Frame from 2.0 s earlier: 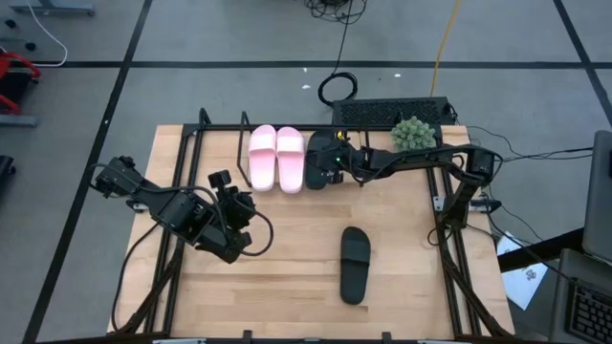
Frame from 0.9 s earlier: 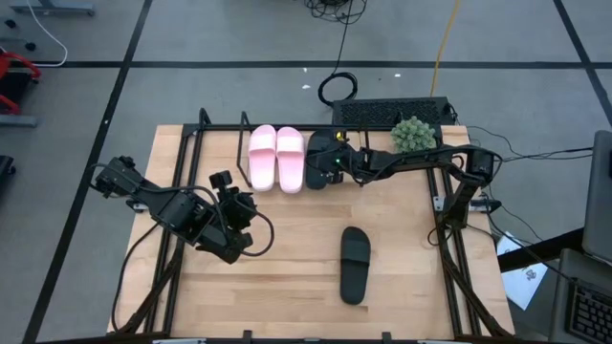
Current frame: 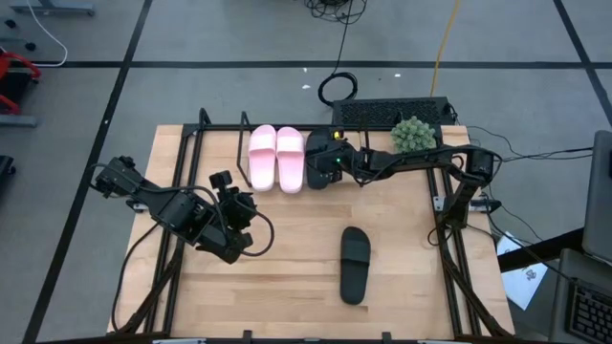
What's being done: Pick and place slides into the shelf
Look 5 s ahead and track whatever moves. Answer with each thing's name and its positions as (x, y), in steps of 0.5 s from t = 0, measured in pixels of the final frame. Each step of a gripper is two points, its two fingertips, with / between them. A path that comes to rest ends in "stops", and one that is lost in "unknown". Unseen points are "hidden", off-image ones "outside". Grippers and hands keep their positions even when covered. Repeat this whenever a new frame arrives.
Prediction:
black slide sandal: (355, 265) (355, 265) (355, 265) (355, 265) (355, 265) (355, 265) (355, 265) (355, 265) (355, 265) (352, 257) (348, 245)
robot's right gripper: (320, 147)/(320, 147) (319, 148)/(319, 148) (318, 151)/(319, 145) (318, 153)/(319, 145) (317, 160)/(317, 153) (342, 218)/(344, 209) (359, 274)/(357, 265) (361, 272)/(360, 262) (354, 259)/(353, 250) (351, 241)/(352, 236) (349, 232)/(349, 232)

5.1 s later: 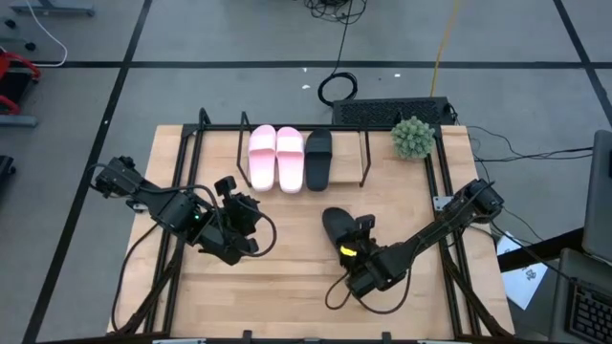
black slide sandal: (347, 243) (344, 190) (343, 162) (342, 150) (344, 147) (347, 146) (348, 150) stops
robot's left gripper: (260, 202)/(263, 213) (257, 201)/(261, 212) (248, 189)/(252, 200) (248, 179)/(251, 190) (247, 166)/(250, 176) (245, 157)/(249, 167) (244, 152)/(248, 162) stops
robot's right gripper: (347, 228)/(347, 228) (343, 185)/(343, 185) (353, 141)/(353, 141) (345, 132)/(345, 132) (343, 134)/(343, 134) (350, 130)/(350, 130) (350, 134)/(350, 134) (350, 138)/(350, 138) stops

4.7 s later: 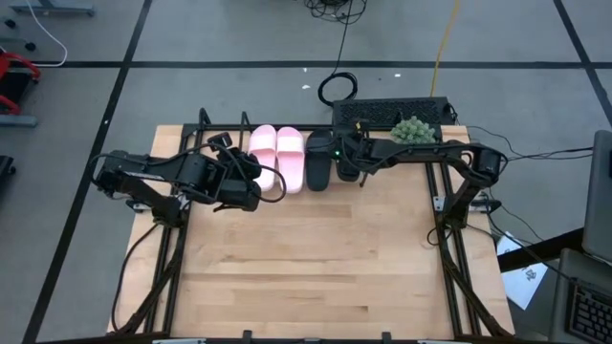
robot's left gripper: (247, 152)/(251, 162) (247, 152)/(251, 162) (247, 152)/(251, 162) (247, 152)/(251, 162) (248, 153)/(252, 162) (248, 153)/(253, 163) (248, 151)/(253, 162) (212, 156)/(216, 165) (198, 185)/(199, 195) (207, 193)/(206, 202) (224, 209)/(223, 217)
robot's right gripper: (349, 137)/(349, 137) (347, 140)/(347, 140) (345, 144)/(345, 142) (345, 148)/(345, 145) (345, 150)/(346, 144) (344, 151)/(346, 143) (342, 154)/(344, 145) (362, 156)/(369, 145) (390, 169)/(393, 159) (397, 173)/(399, 166) (392, 181)/(394, 173)

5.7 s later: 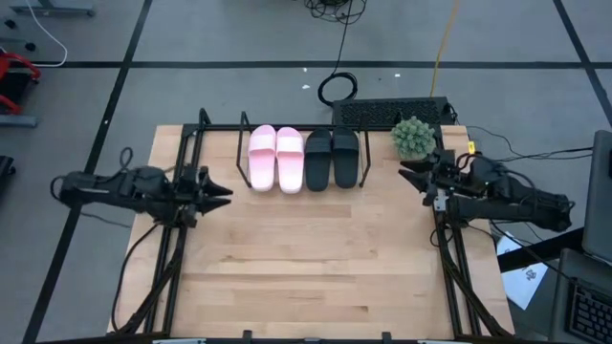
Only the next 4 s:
robot's left gripper: (235, 195)/(234, 203) (243, 199)/(241, 207) (242, 205)/(240, 213) (245, 211)/(244, 219) (246, 207)/(245, 215) stops
robot's right gripper: (397, 171)/(398, 163) (385, 177)/(387, 171) (381, 191)/(381, 184) (380, 193)/(381, 184) (376, 197)/(377, 189) stops

